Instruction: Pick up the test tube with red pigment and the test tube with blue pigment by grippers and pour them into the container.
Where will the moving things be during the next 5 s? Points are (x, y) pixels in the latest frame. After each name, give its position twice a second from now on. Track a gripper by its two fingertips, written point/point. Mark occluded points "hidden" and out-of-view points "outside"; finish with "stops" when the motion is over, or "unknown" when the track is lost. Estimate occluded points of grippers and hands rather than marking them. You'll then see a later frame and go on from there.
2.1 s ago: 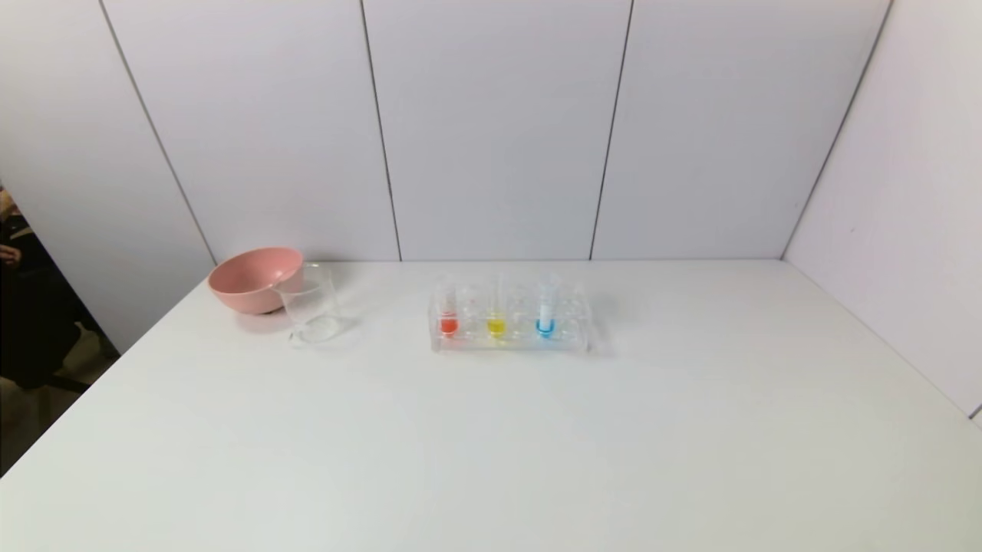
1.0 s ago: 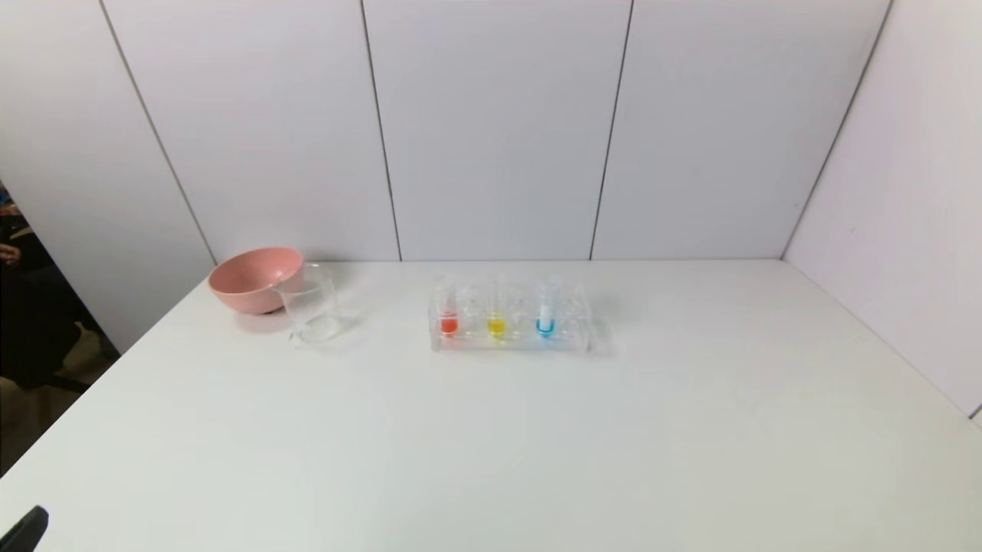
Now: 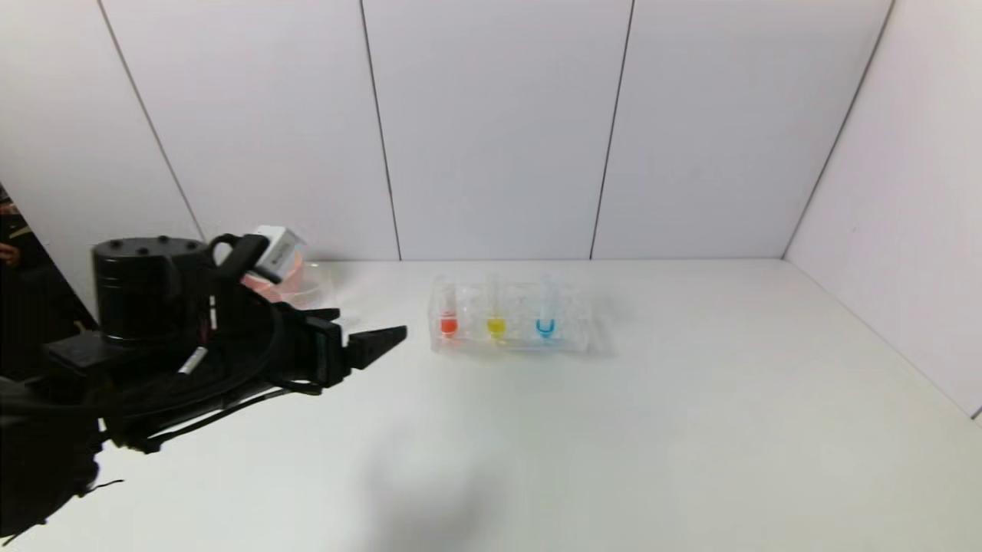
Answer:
test tube with red pigment: (447, 307) (447, 307) hidden hidden hidden hidden hidden hidden hidden hidden (209, 282)
robot's left gripper: (337, 316)/(398, 330) (398, 297)/(470, 304) (403, 300)/(471, 299) (413, 302)/(476, 302) (423, 305)/(469, 305) (432, 305)/(460, 305) (441, 260)/(454, 261) (440, 249)/(454, 250) (415, 243)/(429, 245) (283, 247)/(295, 248) (179, 258)/(187, 261)

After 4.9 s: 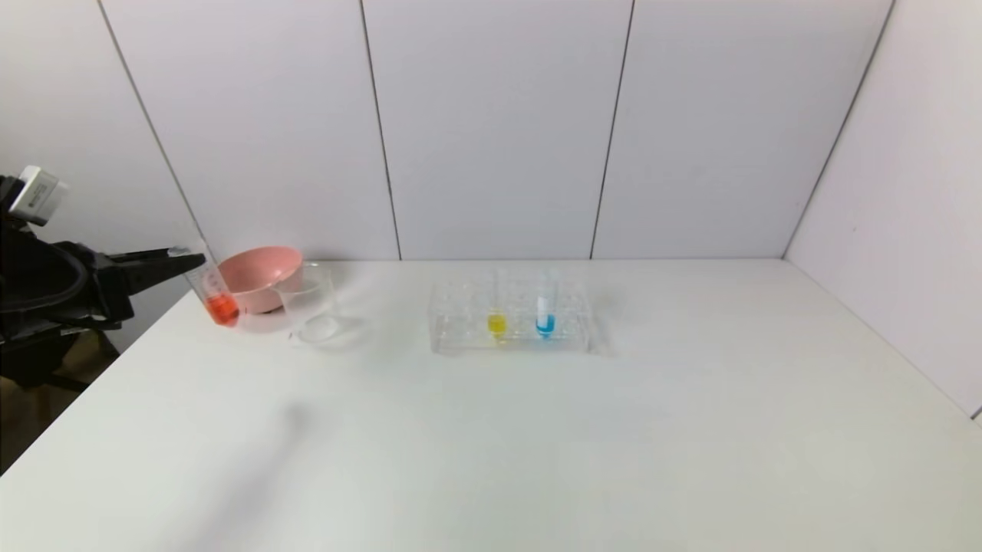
test tube with red pigment: (209, 284) (212, 269) (231, 252) (244, 280) (252, 287) (253, 278) (249, 269) stops
robot's left gripper: (185, 255)/(193, 258) (185, 246)/(193, 250) (220, 216)/(228, 220) (246, 244)/(254, 249) (259, 259)/(266, 266) (269, 250)/(275, 259) (266, 243)/(271, 253) (271, 243)/(274, 255) (279, 250)/(281, 262) (274, 252)/(275, 264) (272, 256)/(273, 268)

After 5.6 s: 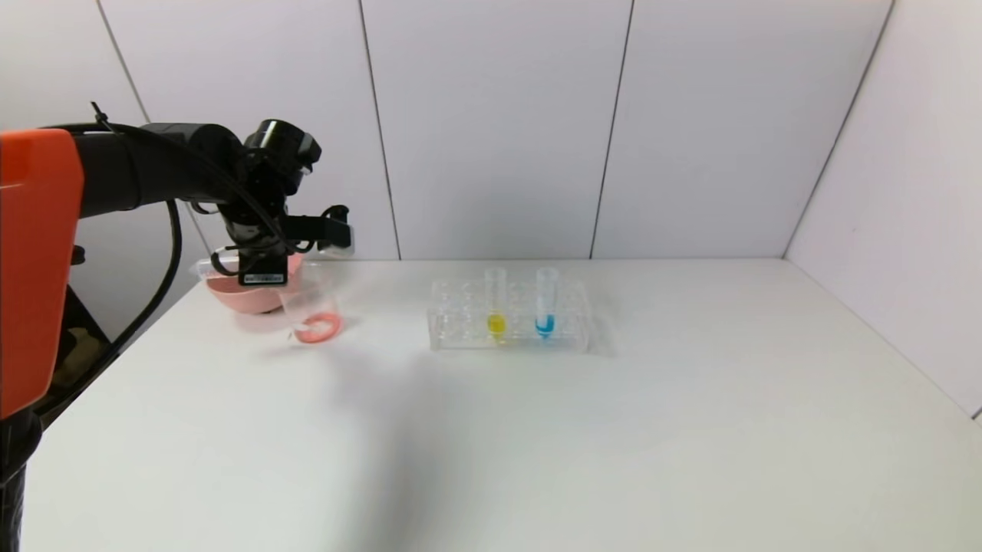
test tube with red pigment: (249, 268) (245, 265) (246, 264) (247, 251) (250, 226) (230, 232) (213, 237) (206, 231) (229, 245) (244, 263) (262, 282)
robot's left gripper: (267, 255)/(267, 268) (264, 253)/(264, 266) (265, 253)/(265, 266) (269, 240)/(272, 252) (255, 197)/(268, 202) (217, 206)/(232, 206) (173, 208)/(190, 206) (188, 201)/(204, 199) (211, 211)/(226, 209) (201, 218)/(242, 212) (193, 233)/(265, 225)

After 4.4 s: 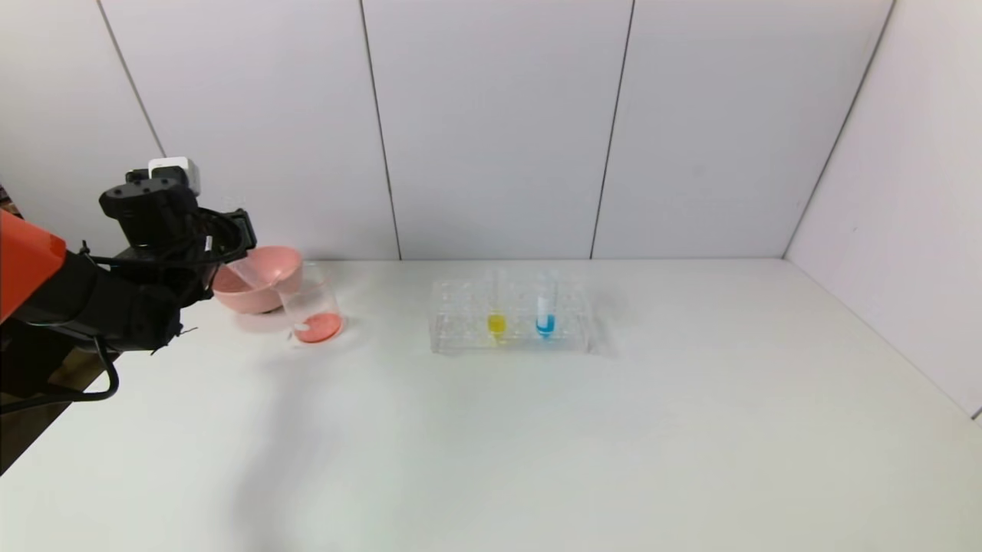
test tube with red pigment: (239, 258) (261, 282) stops
robot's left gripper: (206, 216)/(236, 212) (189, 226)/(260, 217) (229, 265)/(298, 268) (340, 331)/(400, 374) (464, 334)/(566, 367) (509, 337)/(602, 345) (524, 324)/(607, 330) (522, 290)/(594, 292) (521, 292)/(586, 293) (521, 297)/(585, 299) (536, 292)/(567, 293)

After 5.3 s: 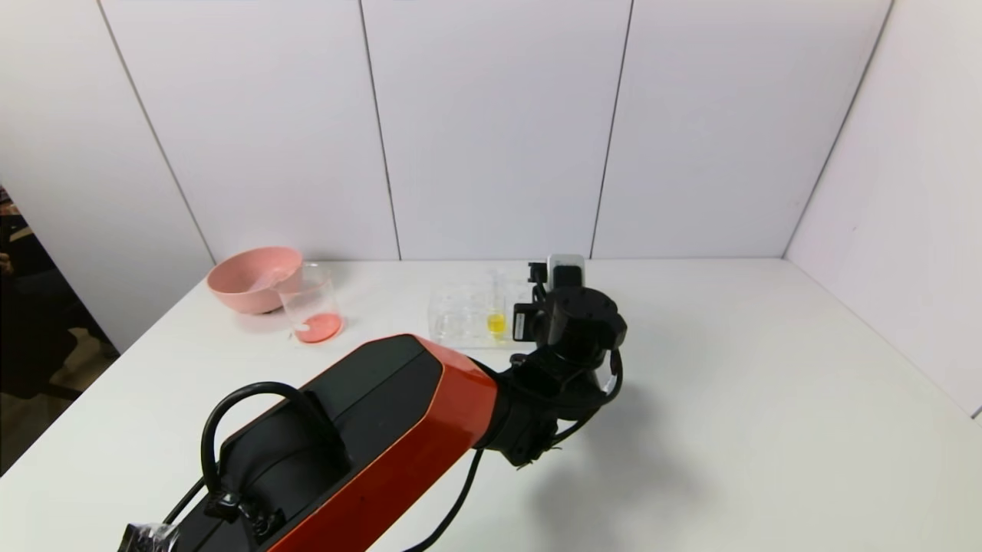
test tube with blue pigment: hidden hidden hidden hidden hidden (477, 275) (350, 284) (224, 292) (181, 281) (211, 257) (238, 248)
robot's left gripper: (544, 291)/(559, 291) (545, 291)/(559, 291) (548, 261)/(563, 261) (549, 250)/(565, 250) (551, 237)/(568, 239) (472, 252)/(487, 259) (295, 250)/(304, 255) (166, 270)/(172, 277) (165, 268)/(171, 273) (206, 227)/(213, 230) (238, 217)/(245, 220)

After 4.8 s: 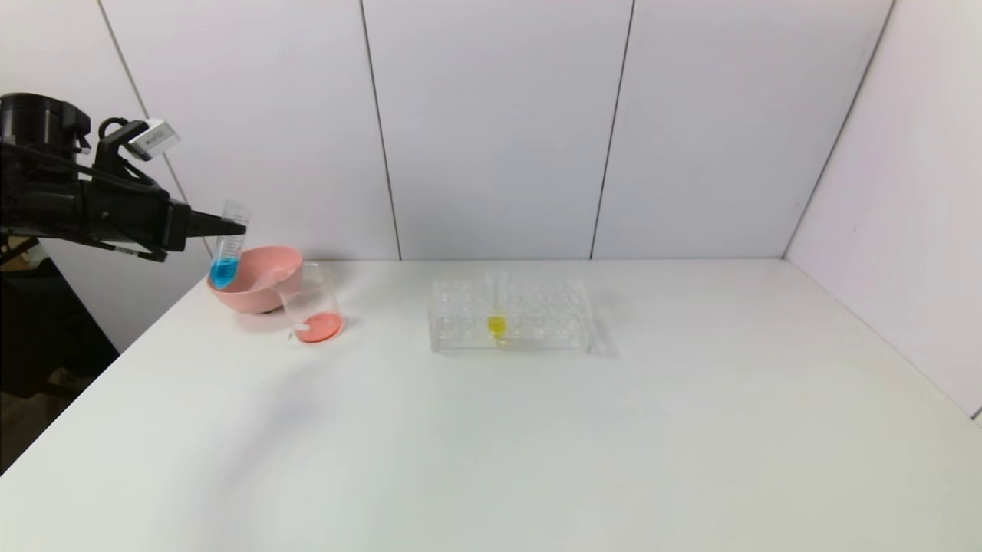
test tube with blue pigment: (230, 245) (241, 256) (236, 270) (235, 276) (239, 274) (248, 269) (255, 270) (253, 270) (249, 271) (242, 266) (244, 262)
robot's left gripper: (226, 224)/(234, 227) (247, 238)/(256, 242) (249, 247)/(256, 254) (244, 257)/(250, 267) (253, 257)/(258, 268) (262, 255)/(266, 267) (271, 257)/(275, 269) (268, 256)/(271, 269) (265, 259)/(267, 273) (254, 255)/(255, 269) (272, 248)/(275, 261)

